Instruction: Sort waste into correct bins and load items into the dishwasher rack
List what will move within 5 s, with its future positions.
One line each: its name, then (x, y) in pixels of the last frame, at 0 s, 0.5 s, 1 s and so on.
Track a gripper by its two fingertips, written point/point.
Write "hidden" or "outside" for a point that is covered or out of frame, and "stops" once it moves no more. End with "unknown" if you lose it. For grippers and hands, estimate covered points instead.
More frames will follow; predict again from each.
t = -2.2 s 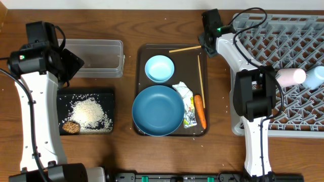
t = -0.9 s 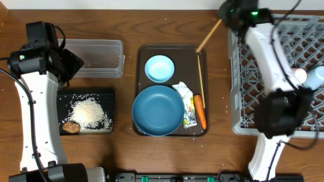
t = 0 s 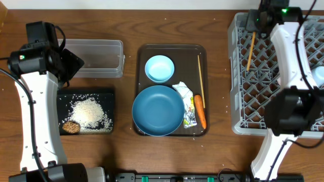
wooden chopstick: (201, 81) (201, 81) (201, 81) (201, 81) (201, 81) (200, 82) (197, 83) (199, 78) (217, 57) (245, 41) hidden
robot's right gripper: (255, 24)/(256, 24) (237, 30)/(261, 32) (191, 35)/(215, 33) (180, 68)/(201, 66) (185, 71)/(205, 69) (183, 76)/(200, 74) (190, 75)/(193, 75) (197, 73)/(197, 73) (216, 46)/(216, 46) (255, 31)/(255, 31) (254, 32)/(254, 32)

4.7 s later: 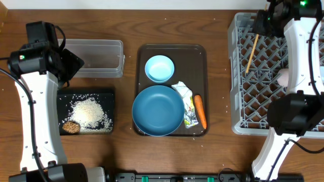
robot's right gripper: (259, 29)/(259, 29) (249, 35)/(254, 36) (240, 40)/(254, 41) (234, 34)/(262, 39) (277, 31)/(304, 46) (285, 31)/(311, 47) (285, 31)/(311, 47) (272, 29)/(294, 46) (179, 46)/(201, 41) (134, 107)/(145, 86) (132, 127)/(138, 109)

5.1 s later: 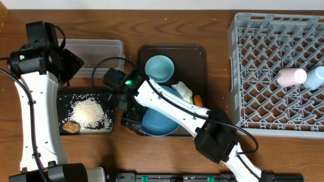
large dark blue bowl: (158, 111) (158, 111) (158, 111) (159, 110) (162, 106) (171, 94) (201, 61) (247, 27) (257, 13) (257, 15) (259, 18)
crumpled white napkin: (182, 92) (182, 92) (182, 92) (182, 92) (185, 91) (189, 90) stops
robot's right gripper: (133, 129)/(139, 111) (140, 134)/(147, 120) (142, 135)/(149, 124) (143, 137)/(150, 128) (149, 125)/(149, 125) (152, 110)/(152, 110) (185, 64)/(185, 64) (256, 9)/(256, 9) (248, 6)/(248, 6) (252, 12)/(252, 12) (261, 12)/(261, 12)

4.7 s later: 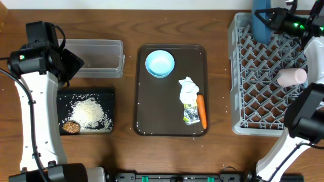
large dark blue bowl: (262, 17) (256, 19) (251, 21) (259, 22) (267, 27) (275, 37) (274, 41) stops
robot's right gripper: (256, 13)/(257, 13) (260, 8)/(260, 8) (250, 10)/(250, 10) (261, 14)/(262, 14) (276, 21)/(278, 23) (300, 36)/(307, 43) (260, 22)/(282, 32) (176, 30)/(190, 27) (139, 73)/(150, 63) (144, 74)/(154, 65) (149, 77)/(154, 73)

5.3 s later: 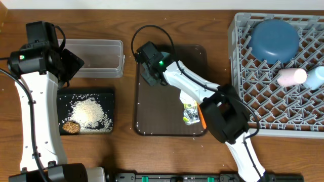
small light blue bowl: (160, 65) (174, 57) (222, 34) (259, 49) (260, 71) (265, 78) (269, 87) (272, 96) stops
robot's right gripper: (151, 74)/(152, 73) (153, 65)/(153, 65) (210, 34)/(210, 34) (249, 44)/(249, 44) (256, 65)/(256, 65) (267, 69)/(267, 69) (276, 75)/(277, 76) (299, 87)/(306, 95) (264, 66)/(275, 72) (203, 71)/(220, 70) (190, 78)/(207, 77)

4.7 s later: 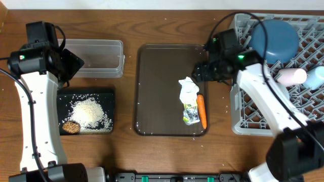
yellow-green foil wrapper: (191, 110) (191, 110) (191, 110) (191, 110) (191, 110) (191, 110) (191, 110) (191, 110) (191, 110) (189, 111) (180, 104)
robot's left gripper: (54, 87)/(74, 66) (54, 87)/(74, 66) (54, 87)/(74, 66) (54, 87)/(74, 66) (54, 87)/(74, 65) (100, 72)/(120, 57) (156, 90)/(178, 86) (176, 113)/(195, 115) (180, 118)/(194, 118) (184, 121)/(185, 121) (177, 112)/(178, 112)
robot's right gripper: (193, 75)/(209, 74) (190, 75)/(206, 75) (189, 58)/(210, 60) (247, 14)/(267, 24) (262, 18)/(281, 30) stops

